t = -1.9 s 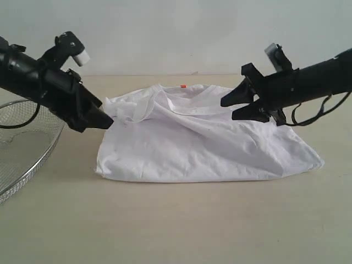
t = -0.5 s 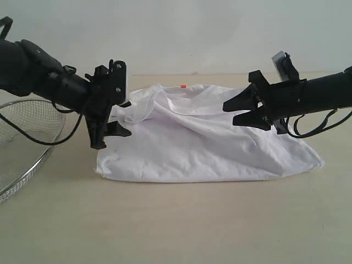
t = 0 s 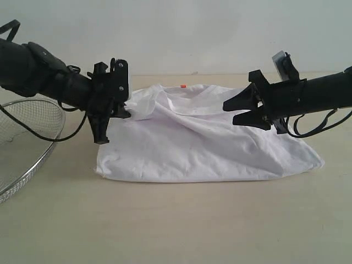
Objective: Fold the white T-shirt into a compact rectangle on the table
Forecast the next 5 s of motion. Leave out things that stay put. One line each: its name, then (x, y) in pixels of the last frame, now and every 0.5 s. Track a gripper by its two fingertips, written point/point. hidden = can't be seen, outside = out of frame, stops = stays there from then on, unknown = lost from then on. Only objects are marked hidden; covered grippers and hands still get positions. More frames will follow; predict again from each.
robot's left gripper: (128, 112)/(128, 114) (121, 79)/(121, 81) (111, 80)/(112, 81) (99, 62)/(119, 87) (130, 69)/(132, 69) (132, 88)/(133, 89) stops
robot's right gripper: (222, 105)/(231, 119) (222, 105)/(231, 119) (222, 105)/(231, 119) (231, 85)/(243, 95) (272, 92)/(287, 85) (275, 96)/(289, 77) (263, 103)/(274, 81) (263, 94)/(266, 87) (268, 82)/(269, 82) (272, 79)/(272, 79) (272, 79)/(272, 79)

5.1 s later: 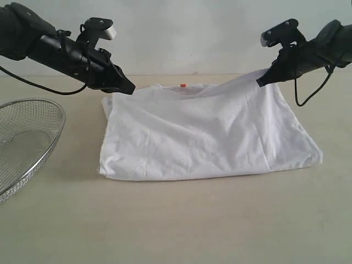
robot's left gripper: (133, 90)/(134, 90) (133, 89)/(134, 90) (133, 91)/(135, 91) (131, 96)/(133, 97) (132, 97)/(133, 98) (133, 98)/(134, 99) (133, 99)/(134, 99) (133, 99)/(134, 99) (133, 99)/(134, 99) (133, 101)/(135, 101) (134, 91)/(136, 91)
robot's right gripper: (271, 74)/(272, 74) (269, 82)/(270, 82) (261, 82)/(281, 76) (279, 62)/(280, 62) (206, 99)/(206, 99) (205, 87)/(205, 87) (194, 72)/(194, 72) (189, 91)/(189, 91) (192, 95)/(192, 95) (192, 87)/(192, 87) (190, 75)/(191, 75)

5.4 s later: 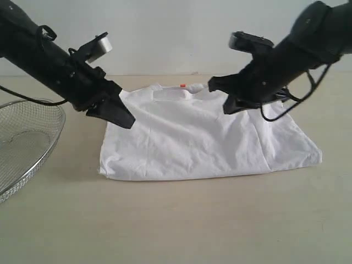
white T-shirt: (202, 133) (202, 133) (202, 133) (202, 133) (202, 133) (202, 133) (202, 133) (202, 133) (202, 133) (203, 135) (206, 146)
robot's left gripper: (133, 126)/(134, 126) (144, 143)/(146, 142) (127, 154)/(129, 153) (110, 171)/(131, 163) (108, 167)/(132, 164) (101, 169)/(128, 169) (98, 169)/(127, 169) (95, 166)/(124, 166) (97, 171)/(125, 172) (102, 172)/(119, 172) (111, 182)/(113, 183)
robot's right gripper: (227, 110)/(227, 110) (269, 132)/(269, 132) (260, 149)/(260, 150) (296, 135)/(326, 144) (305, 130)/(333, 131) (301, 146)/(334, 146) (296, 153)/(328, 154) (292, 153)/(323, 154) (290, 154)/(320, 154) (293, 153)/(300, 153) (300, 153)/(301, 153)

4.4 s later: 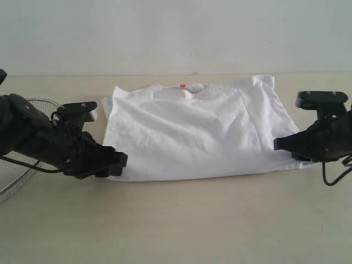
white T-shirt: (202, 133) (205, 144) (208, 155) (207, 165) (199, 174) stops
robot's left gripper: (100, 172)/(122, 172) (111, 179)/(113, 179) (104, 188)/(106, 189) (97, 216)/(99, 216) (87, 223)/(89, 224) (85, 224)/(91, 225) (85, 221)/(113, 223) (97, 148)/(125, 148) (143, 129)/(156, 128) (146, 142)/(160, 142) (146, 143)/(159, 142)
robot's right gripper: (292, 153)/(306, 154) (298, 155)/(299, 155) (311, 183)/(312, 183) (315, 197)/(316, 197) (314, 204)/(315, 204) (315, 204)/(316, 204) (315, 204)/(316, 204) (315, 204)/(316, 204) (308, 200)/(317, 202) (285, 142)/(315, 153) (305, 93)/(322, 113)

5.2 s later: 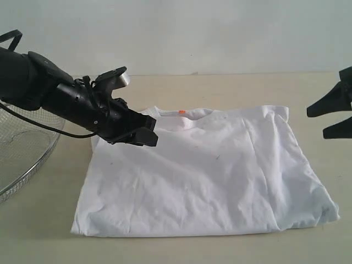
white T-shirt: (198, 176) (198, 176) (198, 176) (198, 176) (197, 173) (183, 175) (167, 174) (156, 175) (151, 175) (143, 176) (138, 176)
robot's left gripper: (146, 143)/(159, 142) (146, 143)/(159, 143) (146, 143)/(159, 143) (146, 143)/(159, 143) (147, 144)/(160, 143) (147, 145)/(160, 145) (148, 146)/(161, 146) (144, 141)/(157, 142) (120, 106)/(134, 109) (99, 82)/(114, 85) (93, 83)/(109, 87)
robot's right gripper: (305, 113)/(319, 134) (301, 136)/(316, 154) (294, 151)/(309, 169) (271, 159)/(285, 173) (274, 149)/(275, 149) (240, 149)/(240, 149) (195, 158)/(196, 159) (170, 156)/(171, 157) (162, 148)/(163, 149) (138, 136)/(138, 136) (113, 137)/(114, 138)

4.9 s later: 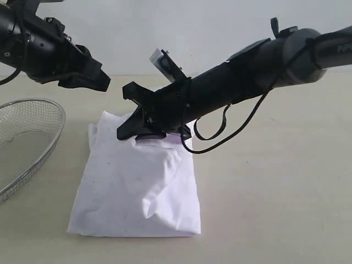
robot's left gripper: (94, 83)/(110, 88) (83, 70)/(100, 75) (83, 73)/(99, 78) (82, 77)/(99, 82) (81, 78)/(97, 84) (109, 111)/(126, 127) (129, 108)/(135, 136) (153, 121)/(152, 152) (152, 123)/(151, 153) (153, 125)/(154, 128) (116, 101)/(118, 103)
robot's right gripper: (117, 135)/(118, 135) (104, 147)/(104, 147) (95, 150)/(96, 151) (76, 150)/(104, 158) (78, 140)/(109, 150) (170, 95)/(171, 96) (199, 92)/(199, 92) stops

